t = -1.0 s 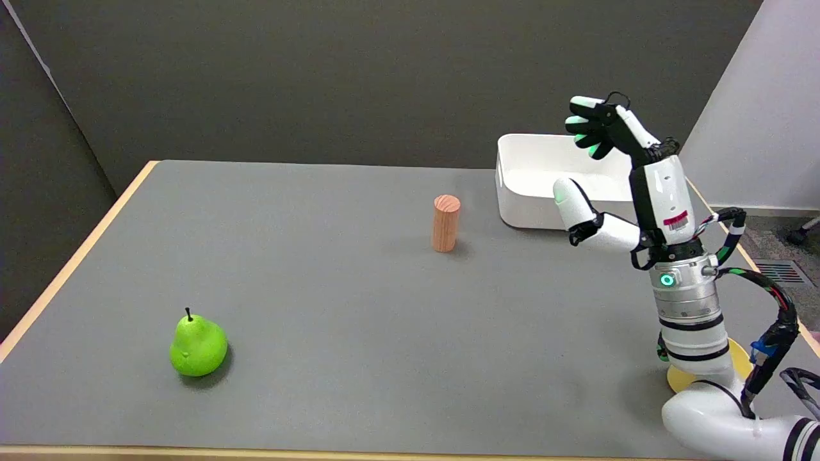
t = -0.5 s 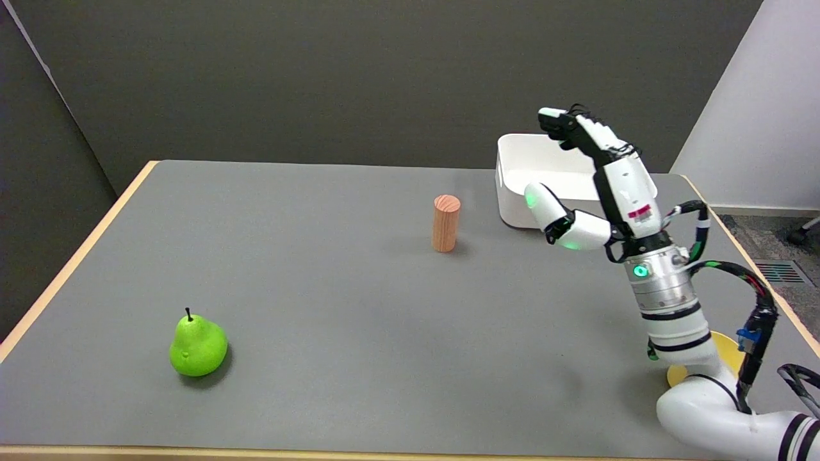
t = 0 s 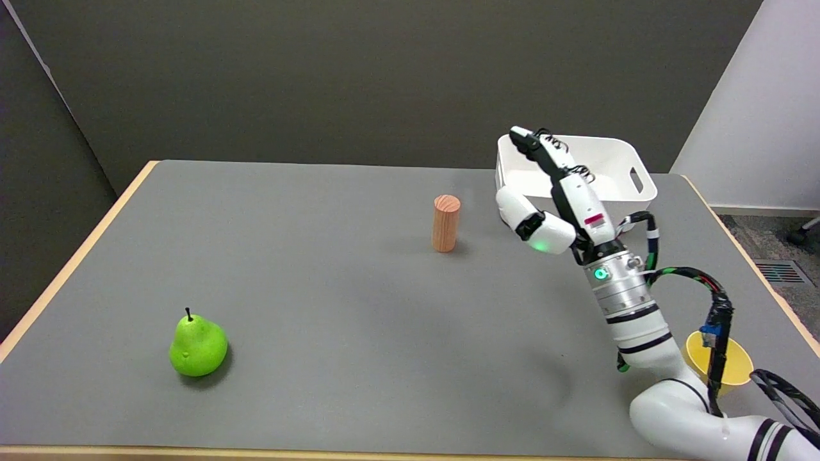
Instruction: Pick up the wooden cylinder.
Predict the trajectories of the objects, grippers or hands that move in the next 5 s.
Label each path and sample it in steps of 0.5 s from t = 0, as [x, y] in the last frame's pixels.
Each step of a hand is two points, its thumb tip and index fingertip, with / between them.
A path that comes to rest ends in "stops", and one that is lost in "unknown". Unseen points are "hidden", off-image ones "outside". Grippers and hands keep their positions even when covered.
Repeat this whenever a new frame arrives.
robot hand: [502, 193]/[512, 131] [479, 195]/[487, 151] [464, 198]/[471, 162] [453, 203]/[462, 172] [441, 208]/[452, 181] [433, 211]/[446, 184] [431, 219]/[441, 188] [426, 224]/[438, 197] [422, 230]/[434, 206] [416, 227]/[428, 205] [409, 219]/[419, 196]

